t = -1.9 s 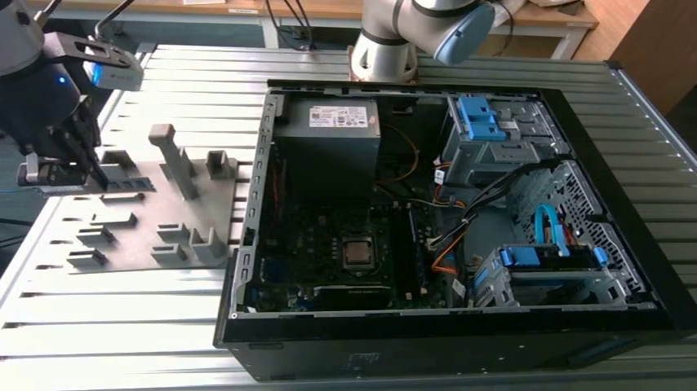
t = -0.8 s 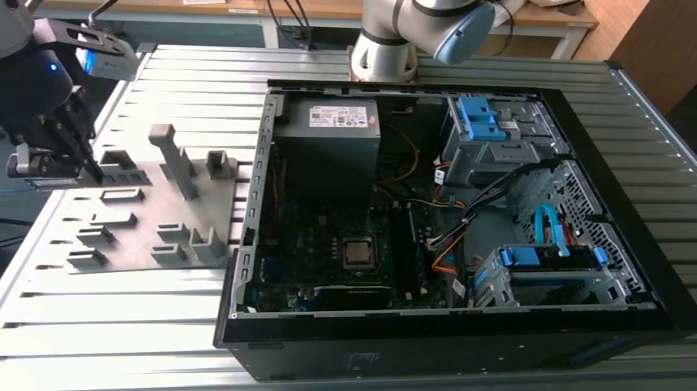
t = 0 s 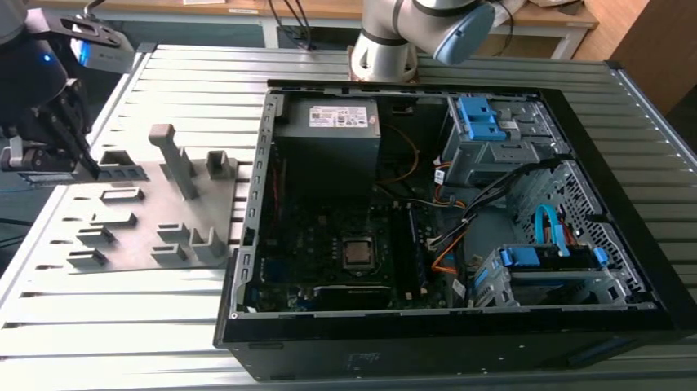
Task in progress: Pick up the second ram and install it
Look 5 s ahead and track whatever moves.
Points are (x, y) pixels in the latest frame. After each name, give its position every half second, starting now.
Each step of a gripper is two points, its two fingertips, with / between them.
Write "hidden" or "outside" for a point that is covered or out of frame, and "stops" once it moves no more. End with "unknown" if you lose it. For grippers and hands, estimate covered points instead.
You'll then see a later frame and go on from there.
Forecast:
blue RAM stick: (83, 175) (80, 172) (77, 169) (74, 167) (71, 164) (69, 161) (66, 158) (63, 155) (60, 152) (57, 148) (54, 144)
gripper: (88, 174)/(87, 176) (86, 171)/(85, 173) (83, 167)/(82, 170) (81, 165)/(80, 167) (79, 162)/(78, 164) (77, 159)/(75, 161) (74, 156)/(73, 158) (72, 152)/(70, 155) (69, 149)/(68, 152) (66, 145)/(65, 148) (63, 142)/(62, 144)

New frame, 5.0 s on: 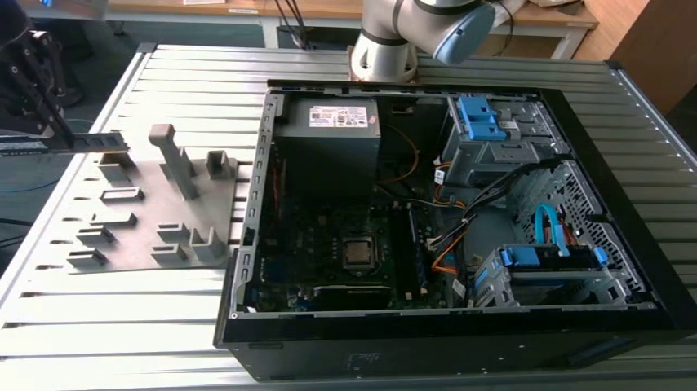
blue RAM stick: (54, 144) (51, 141) (48, 137) (46, 134) (43, 129) (40, 125) (36, 121) (33, 117) (30, 112) (26, 108) (22, 103)
gripper: (63, 142)/(62, 144) (60, 138)/(59, 141) (57, 135)/(56, 137) (55, 131)/(53, 134) (52, 128)/(51, 130) (49, 124)/(48, 127) (46, 120)/(44, 122) (42, 115)/(40, 117) (38, 110)/(36, 112) (34, 105)/(32, 108) (30, 100)/(29, 103)

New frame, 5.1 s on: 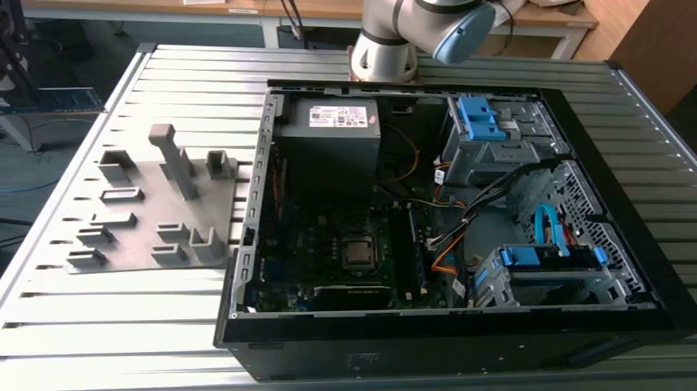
blue RAM stick: (21, 102) (18, 97) (15, 93) (12, 89) (9, 84) (12, 82) (20, 82) (28, 81) (39, 81) (59, 81) (80, 81)
gripper: (29, 99)/(28, 102) (26, 95)/(24, 97) (22, 90)/(20, 93) (19, 86)/(17, 89) (15, 81)/(13, 84) (12, 77)/(10, 79) (12, 76)/(10, 79) (28, 77)/(26, 80) (53, 78)/(51, 80) (73, 78)/(72, 81) (91, 78)/(90, 81)

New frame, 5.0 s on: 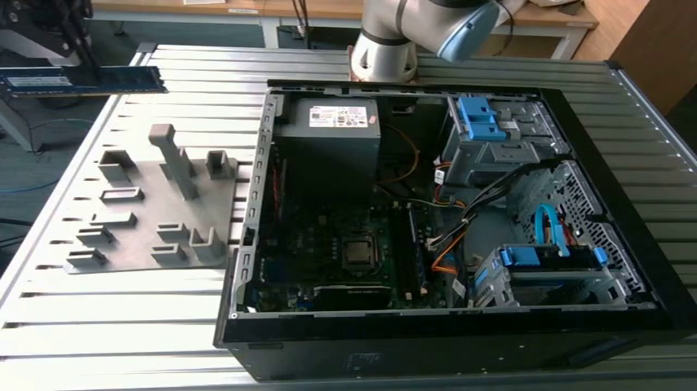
blue RAM stick: (80, 81) (95, 81) (109, 82) (123, 83) (137, 83) (152, 83) (166, 83) (180, 83) (198, 86) (218, 93) (238, 99)
gripper: (91, 78)/(90, 81) (107, 79)/(106, 82) (122, 79)/(121, 82) (135, 80)/(134, 82) (148, 80)/(148, 83) (161, 80)/(160, 83) (174, 80)/(173, 83) (190, 81)/(190, 84) (208, 83)/(208, 86) (229, 89)/(228, 92) (246, 98)/(246, 100)

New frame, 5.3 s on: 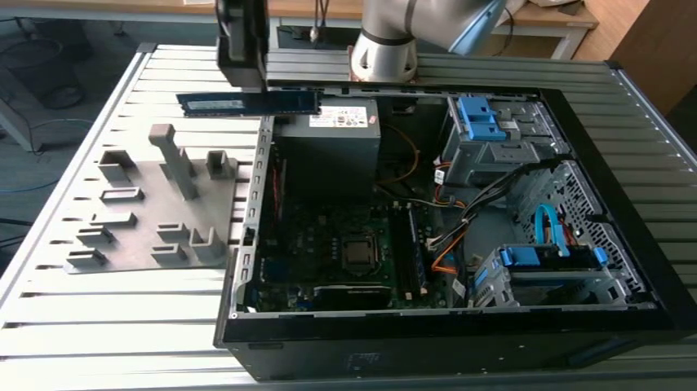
blue RAM stick: (249, 103) (270, 111) (288, 118) (303, 125) (315, 131) (328, 138) (340, 144) (354, 150) (368, 156) (381, 162) (392, 168)
gripper: (257, 102)/(257, 105) (278, 110)/(278, 113) (296, 117)/(296, 120) (309, 124)/(309, 127) (322, 131)/(322, 133) (334, 137)/(334, 140) (346, 143)/(346, 146) (360, 149)/(360, 152) (374, 155)/(374, 157) (386, 160)/(386, 163) (397, 165)/(397, 168)

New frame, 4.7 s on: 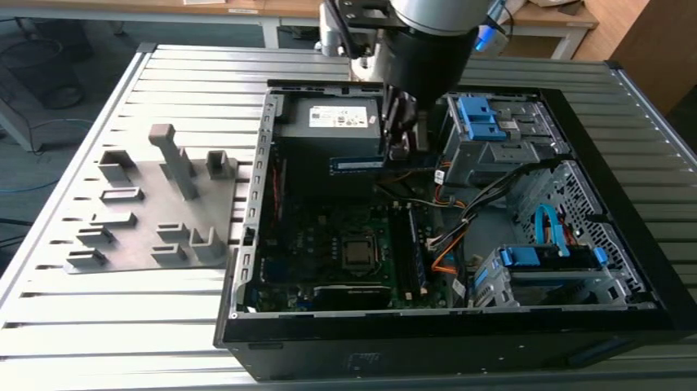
blue RAM stick: (386, 164) (394, 170) (398, 175) (398, 187) (397, 200) (397, 203) stops
gripper: (390, 162)/(391, 165) (400, 167)/(401, 170) (402, 173)/(403, 175) (402, 186)/(403, 188) (402, 198)/(403, 201) (402, 205)/(402, 207) stops

